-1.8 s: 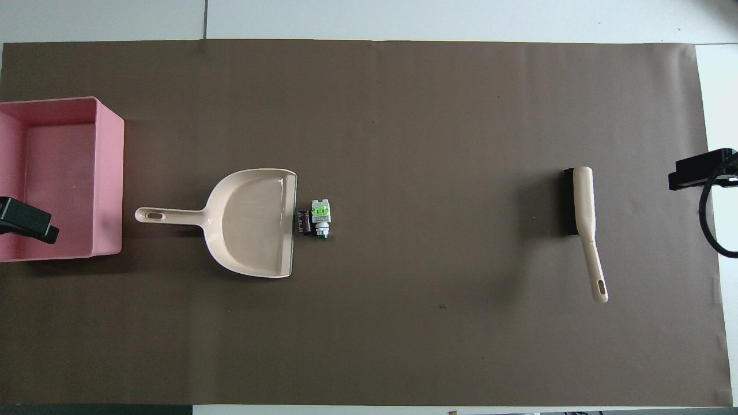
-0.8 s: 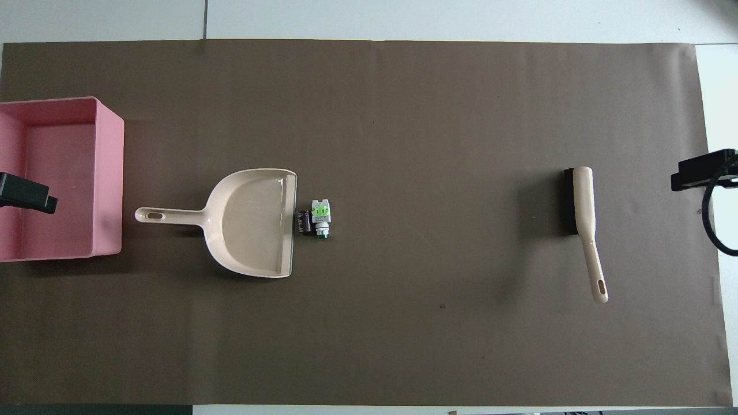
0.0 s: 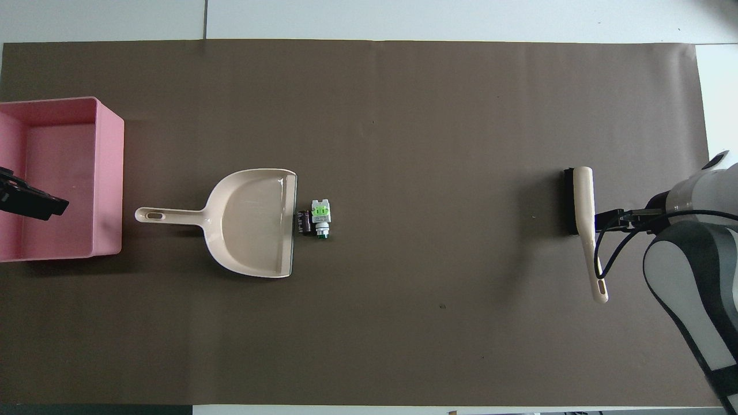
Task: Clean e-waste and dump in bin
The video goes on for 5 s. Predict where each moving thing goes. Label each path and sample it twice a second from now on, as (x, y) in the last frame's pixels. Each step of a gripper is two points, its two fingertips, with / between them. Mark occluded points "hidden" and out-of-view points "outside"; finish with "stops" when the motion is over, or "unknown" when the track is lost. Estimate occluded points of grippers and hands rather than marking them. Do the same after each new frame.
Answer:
beige dustpan: (235, 221) (235, 221) (235, 221) (235, 221) (235, 221) (235, 221) (234, 217) (221, 211) (220, 214) (228, 218) (233, 219)
beige hand brush: (586, 227) (586, 227) (586, 227) (584, 226) (578, 217) (541, 209) (475, 211) (408, 224) (361, 242) (320, 259) (281, 270)
black capacitor: (303, 221) (303, 221) (303, 221) (303, 221) (303, 221) (303, 221) (303, 221) (303, 221) (303, 221) (278, 227) (242, 235)
grey and green push-button switch: (321, 218) (321, 218) (321, 218) (321, 218) (321, 218) (321, 218) (321, 218) (321, 218) (321, 218) (297, 228) (260, 236)
robot's left gripper: (54, 205)/outside (89, 209)/(66, 159) (122, 227)/(118, 178) (167, 234)/(167, 190) (180, 236)/(179, 196) (186, 234)/(185, 195) (187, 223)/(187, 207) (173, 217)/(173, 202) (166, 218)/(166, 203) (182, 229)/(181, 214) (185, 229)/(185, 215)
robot's right gripper: (648, 226)/(599, 225) (619, 251)/(575, 250) (614, 258)/(575, 259) (597, 258)/(585, 259) (598, 251)/(586, 251) (552, 241)/(540, 242) (488, 243)/(475, 244) (412, 259)/(399, 259) (365, 279)/(354, 279) (336, 297)/(325, 299) (279, 308)/(267, 310)

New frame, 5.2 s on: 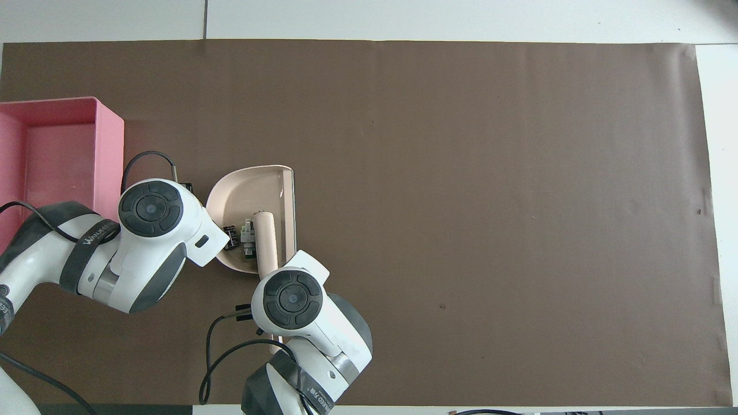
beige dustpan: (234, 219) (240, 219) (206, 193) (80, 167) (4, 188) (0, 174) (0, 176) (9, 167) (76, 166) (180, 194) (215, 205)
beige hand brush: (269, 273) (323, 241) (471, 194) (586, 195) (599, 217) (601, 222) stops
black capacitor: (231, 237) (237, 237) (203, 216) (81, 196) hidden hidden (70, 198) (29, 196) (23, 196) hidden hidden
grey and green push-button switch: (248, 237) (257, 237) (225, 214) (105, 192) (14, 212) (9, 198) (91, 206) (92, 206) hidden hidden hidden
robot's left gripper: (187, 227)/(186, 212) (194, 227)/(194, 212) (165, 210)/(163, 194) (26, 189)/(22, 172) outside outside outside outside (4, 166)/(5, 146) (131, 197)/(133, 180) (162, 206)/(164, 191)
robot's right gripper: (279, 307)/(267, 309) (321, 280)/(307, 281) (478, 226)/(464, 225) (603, 228)/(590, 229) (614, 248)/(602, 249) (616, 253)/(604, 254) (615, 255)/(603, 257) (628, 226)/(584, 233) (659, 176)/(603, 180) (737, 175)/(667, 168) outside/(703, 177)

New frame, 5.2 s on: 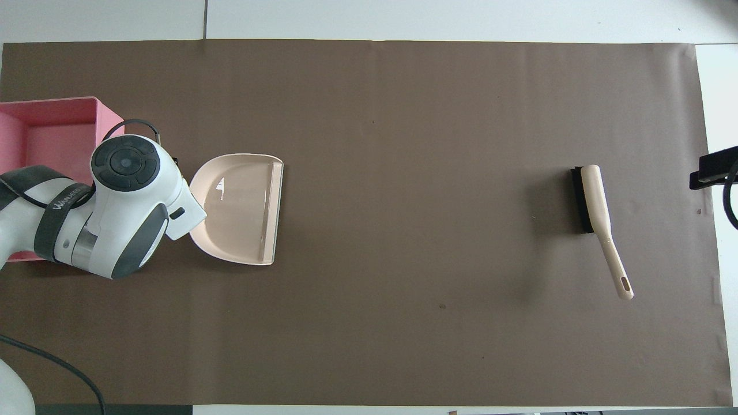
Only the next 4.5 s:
robot's left gripper: (166, 205)/(168, 190) (174, 208)/(176, 194) (175, 213)/(178, 187) (159, 223)/(149, 180) (158, 209)/(123, 178) (115, 183)/(64, 164) (86, 178)/(27, 168) (63, 181)/outside (56, 182)/outside (56, 183)/outside
robot's right gripper: outside/(698, 180) outside/(686, 184) outside/(681, 188) outside/(670, 186) stops

